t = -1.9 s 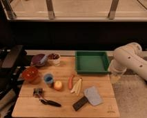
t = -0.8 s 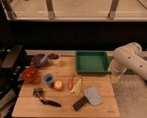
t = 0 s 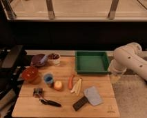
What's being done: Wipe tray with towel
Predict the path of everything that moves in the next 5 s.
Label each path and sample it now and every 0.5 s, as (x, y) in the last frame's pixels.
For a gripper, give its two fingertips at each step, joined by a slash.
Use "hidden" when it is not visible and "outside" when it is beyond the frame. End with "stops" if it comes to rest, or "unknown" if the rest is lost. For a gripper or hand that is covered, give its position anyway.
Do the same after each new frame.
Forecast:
grey-blue towel: (93, 96) (93, 96) (93, 96) (93, 96) (93, 96) (93, 96) (94, 98) (95, 98) (98, 89) (100, 77) (102, 70)
robot's right gripper: (113, 83)/(109, 69) (111, 86)/(107, 73) (101, 90)/(96, 77) (99, 94)/(93, 81) (97, 96)/(91, 84) (95, 98)/(89, 86) (94, 97)/(90, 88) (94, 93)/(93, 92) (98, 85)/(97, 84) (101, 69)/(101, 68) (102, 66)/(102, 65)

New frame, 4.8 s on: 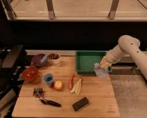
grey-blue towel: (101, 70) (104, 69) (102, 63) (98, 62) (96, 64) (95, 64) (94, 63) (93, 61) (89, 64) (92, 66) (97, 65)
robot's right gripper: (102, 66)/(101, 65) (105, 65)/(105, 64) (103, 58)/(103, 57) (99, 58)/(99, 57) (96, 60)/(96, 59) (96, 60)/(96, 60) (95, 61)/(95, 60) (94, 58)/(94, 57) (89, 60)/(89, 60) (93, 65)/(93, 64) (98, 60)/(98, 60)

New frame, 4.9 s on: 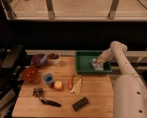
grey-blue towel: (98, 65) (94, 64) (89, 67) (92, 66) (97, 65) (90, 64) (87, 65) (92, 65) (98, 62) (96, 62) (92, 65)
robot's right gripper: (98, 61)/(98, 60) (95, 60)/(95, 59) (88, 65)/(88, 64) (92, 65)/(92, 64) (98, 61)/(98, 61) (92, 60)/(92, 59) (86, 61)/(86, 61) (92, 62)/(92, 61) (98, 58)/(98, 58) (96, 59)/(96, 58) (92, 61)/(91, 61)

